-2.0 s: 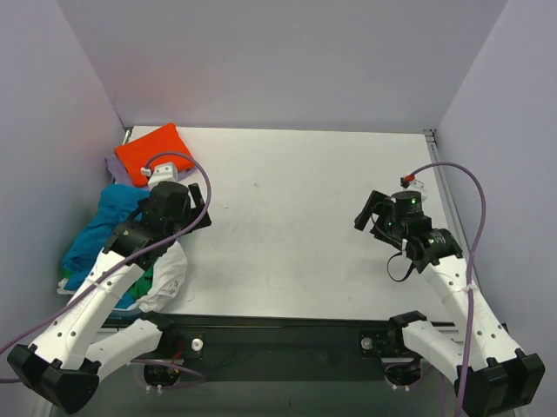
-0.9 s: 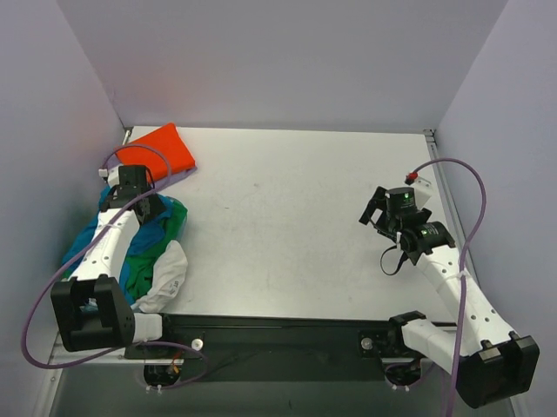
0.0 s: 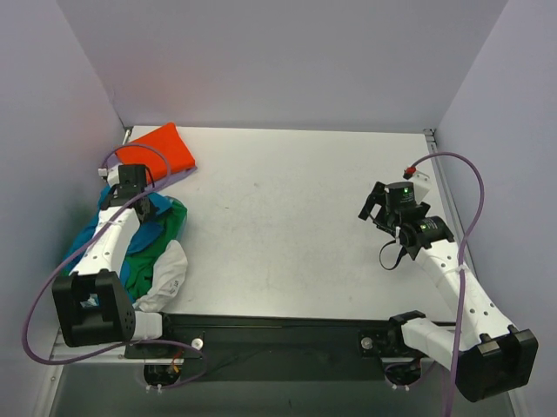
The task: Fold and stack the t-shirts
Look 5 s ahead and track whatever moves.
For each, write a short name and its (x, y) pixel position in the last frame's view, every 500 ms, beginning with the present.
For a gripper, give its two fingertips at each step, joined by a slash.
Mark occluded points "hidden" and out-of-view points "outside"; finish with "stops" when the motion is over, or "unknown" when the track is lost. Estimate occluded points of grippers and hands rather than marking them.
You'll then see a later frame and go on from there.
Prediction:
blue t-shirt: (113, 241) (106, 236) (106, 193) (106, 87) (246, 141) (295, 202) (299, 208) (299, 208) (299, 208) (300, 207) (294, 198)
robot's left gripper: (142, 219)/(144, 217) (94, 177)/(97, 175) (54, 121)/(58, 119) outside (236, 36)/(239, 35) (265, 234)/(285, 236) (234, 227)/(258, 225) (231, 243)/(253, 240) (235, 244)/(254, 239) (243, 239)/(244, 239) (227, 202)/(227, 202)
robot's right gripper: (367, 212)/(394, 224) (362, 211)/(389, 223) (359, 210)/(385, 222) (361, 210)/(387, 223) (366, 213)/(392, 226) (368, 230)/(395, 243) (357, 237)/(383, 249) (353, 230)/(376, 240) (354, 225)/(372, 233) (361, 231)/(364, 232) (387, 218)/(387, 218)

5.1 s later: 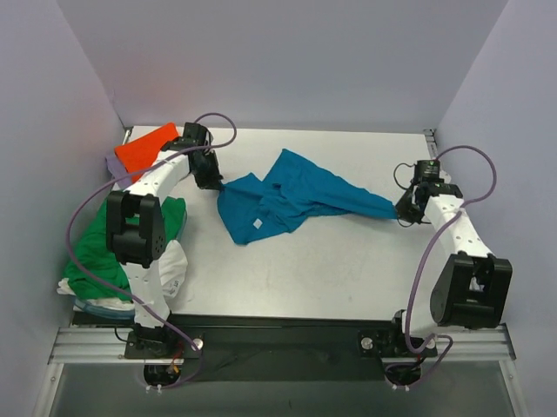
blue t-shirt: (293, 197) (293, 203) (293, 203) (294, 203) (297, 204) (286, 220) stops
robot's left gripper: (222, 189)/(222, 189) (212, 184)/(228, 180) (240, 196)/(259, 195) (250, 207)/(259, 205) (236, 184)/(236, 184) (205, 254)/(215, 250) (220, 217)/(239, 213) (258, 187)/(275, 193) (263, 192)/(279, 200) (269, 191)/(282, 197) (276, 200)/(276, 200)
robot's right gripper: (398, 217)/(398, 217) (410, 234)/(410, 234) (409, 235)/(409, 235) (407, 237)/(407, 237) (427, 223)/(427, 224) (414, 250)/(414, 250) (410, 257)/(410, 257) (405, 255)/(405, 255) stops

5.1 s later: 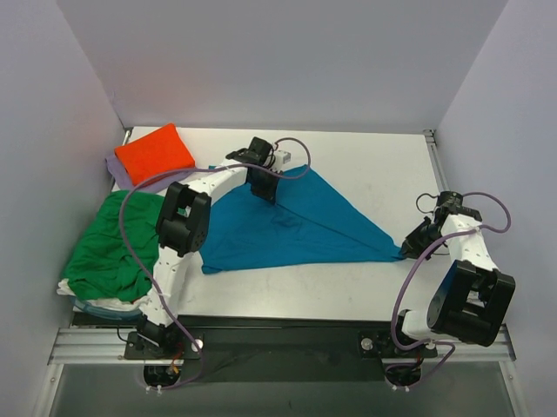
blue t-shirt: (284, 223) (275, 226) (270, 226) (267, 224) (265, 223) (265, 223) (266, 224) stops
robot's left gripper: (274, 201)/(274, 201) (245, 196)/(245, 196) (203, 197)/(203, 197) (177, 233)/(177, 233) (180, 237)/(180, 237) stops
robot's right gripper: (402, 254)/(402, 254) (395, 250)/(395, 250) (396, 238)/(396, 238) (388, 232)/(398, 245) (345, 249)/(360, 252) (343, 264)/(360, 260) (355, 257)/(356, 257) (379, 252)/(385, 252) (376, 251)/(388, 253) (370, 267)/(381, 269) (372, 265)/(380, 268)

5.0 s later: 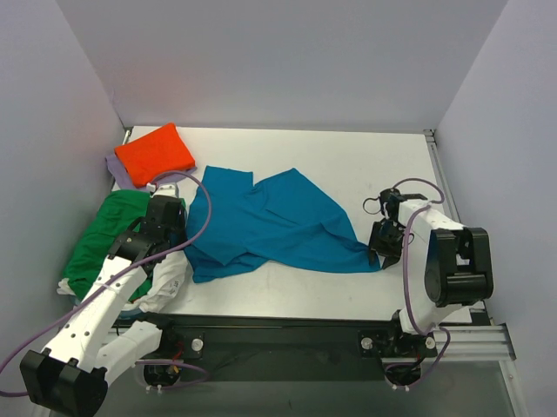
blue t-shirt: (270, 226) (265, 223) (259, 219) (276, 186) (291, 177) (309, 167) (314, 135) (304, 162) (318, 223) (331, 254) (334, 253)
robot's left gripper: (181, 237)/(181, 237) (181, 237)/(181, 237) (183, 196)/(183, 196) (169, 109)/(169, 109) (170, 52)/(170, 52) (239, 55)/(239, 55) (188, 23)/(188, 23) outside (249, 63)/(254, 63) (245, 153)/(264, 151) (262, 201)/(280, 197)
robot's right gripper: (372, 265)/(380, 268) (374, 269)/(375, 270) (379, 233)/(379, 233) (408, 175)/(408, 175) (445, 145)/(445, 145) (423, 131)/(423, 131) (453, 109)/(453, 110) (499, 117)/(499, 117) (439, 158)/(439, 158) (409, 182)/(430, 197) (393, 219)/(412, 234)

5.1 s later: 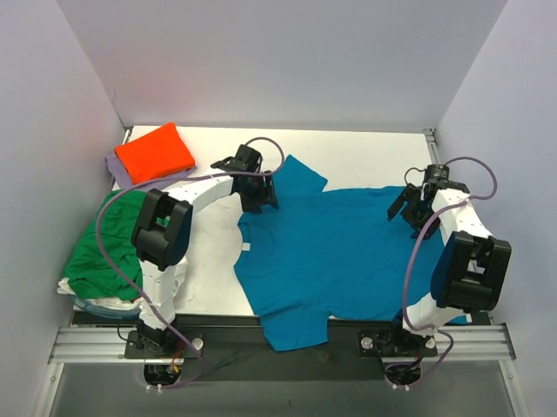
blue t-shirt: (335, 253) (331, 250) (319, 231) (319, 227) (319, 225) (317, 220) (310, 205) stops
robot's left gripper: (261, 211)/(278, 206) (255, 208)/(271, 201) (254, 185)/(269, 178) (249, 177)/(264, 170) (258, 201)/(274, 195) (249, 200)/(265, 193) (244, 176)/(260, 169) (241, 168)/(257, 163) (237, 180)/(257, 179) (222, 263)/(235, 261) (225, 273)/(236, 271)
robot's right gripper: (391, 221)/(410, 236) (377, 230)/(395, 244) (363, 217)/(382, 229) (369, 204)/(387, 217) (376, 225)/(396, 237) (376, 228)/(394, 240) (364, 212)/(383, 223) (360, 203)/(378, 215) (358, 193)/(377, 205) (357, 212)/(375, 224) (357, 215)/(376, 228)

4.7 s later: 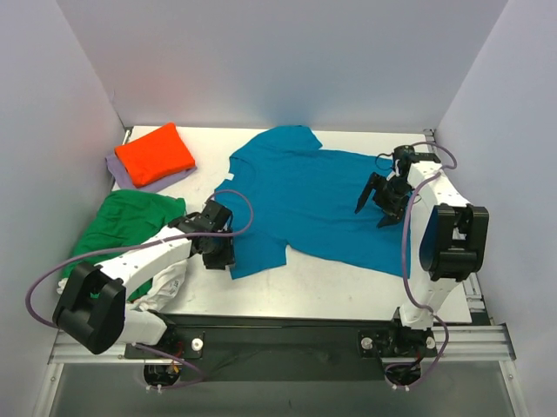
blue t-shirt: (309, 202) (309, 202) (309, 202) (309, 202) (309, 202) (310, 202) (311, 203) (316, 211) (320, 210) (320, 205) (321, 202)
robot's left gripper: (224, 268)/(236, 266) (226, 275)/(237, 273) (235, 274)/(237, 274) (236, 274)/(236, 274) (235, 273)/(235, 273) (239, 272)/(239, 272) (239, 271)/(239, 271) (231, 274)/(231, 274) (240, 250)/(240, 250) (255, 216)/(255, 216) (264, 195)/(264, 195)
robot's right gripper: (357, 213)/(376, 225) (358, 214)/(377, 227) (360, 219)/(379, 232) (388, 249)/(401, 262) (405, 270)/(413, 278) (407, 273)/(411, 278) (408, 276)/(408, 276) (412, 287)/(412, 287) (414, 281)/(414, 281) (411, 259)/(411, 259) (410, 246)/(410, 246)

